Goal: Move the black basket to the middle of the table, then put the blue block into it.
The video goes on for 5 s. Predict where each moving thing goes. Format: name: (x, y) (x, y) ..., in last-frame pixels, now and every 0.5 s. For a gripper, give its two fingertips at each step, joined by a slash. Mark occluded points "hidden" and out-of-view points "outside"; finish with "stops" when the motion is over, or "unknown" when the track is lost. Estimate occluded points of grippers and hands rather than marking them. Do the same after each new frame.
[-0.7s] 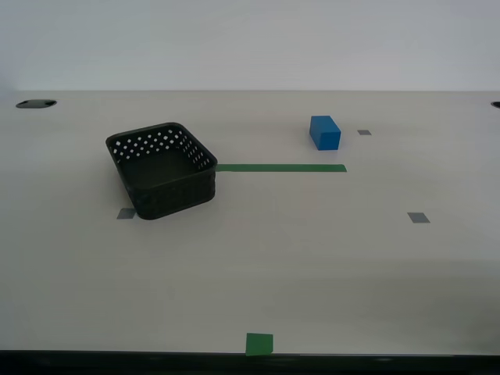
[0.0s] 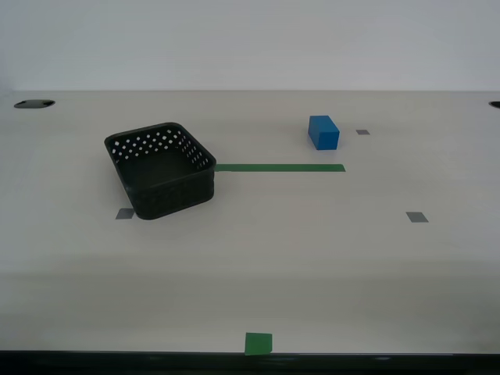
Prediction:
black perforated basket: (162, 170) (162, 170) (162, 170) (162, 170) (162, 170) (162, 170) (169, 169) (191, 148) (227, 132) (245, 147) (248, 153)
left gripper: outside outside outside (74, 39)/(78, 37) (91, 126)/(95, 124) (96, 159)/(123, 141) (117, 176)/(133, 164) (146, 148)/(151, 145) (185, 125)/(190, 123) (201, 119)/(205, 117) (191, 87)/(195, 85)
right gripper: outside outside outside outside (446, 40)/(448, 43) (445, 35)/(448, 38) (445, 36)/(447, 39) (444, 36)/(447, 39) (444, 36)/(446, 39) (435, 37)/(437, 40) (413, 37)/(416, 40)

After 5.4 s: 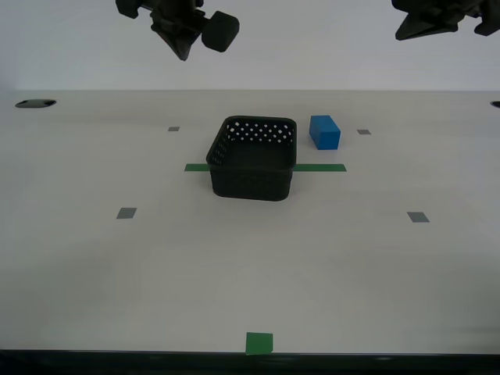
blue block: (325, 133) (325, 133) (325, 133) (323, 133) (294, 124) (259, 113) (246, 126) (246, 152) (246, 157) stops
left gripper: (183, 60)/(186, 59) (144, 60)/(147, 59) (151, 71)/(154, 70) (149, 69)/(153, 68) (149, 67)/(153, 67) (150, 66)/(153, 65) (150, 65)/(153, 64) (150, 64)/(153, 63) (151, 62)/(154, 61) stops
right gripper: (395, 37)/(398, 40) (330, 94)/(357, 102) (310, 125)/(341, 128) (310, 134)/(335, 131) (280, 128)/(306, 121) (245, 118)/(272, 109) (239, 115)/(268, 104) (251, 116)/(284, 103) (318, 107)/(355, 96) (398, 95)/(438, 88) (398, 94)/(438, 88)

